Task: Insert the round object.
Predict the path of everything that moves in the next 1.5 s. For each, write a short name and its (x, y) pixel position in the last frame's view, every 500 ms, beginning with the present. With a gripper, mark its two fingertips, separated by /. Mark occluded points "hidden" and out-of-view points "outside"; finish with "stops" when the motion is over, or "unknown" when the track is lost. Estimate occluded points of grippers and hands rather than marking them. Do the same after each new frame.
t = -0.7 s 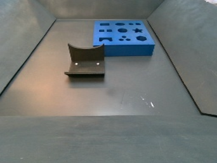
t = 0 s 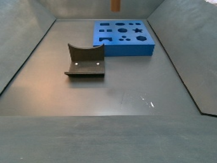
brown round peg: (116, 5) (119, 14) (122, 16) (124, 18)
robot gripper: outside (113, 10)/(126, 10) (116, 12)/(128, 12) (118, 14)/(131, 14)

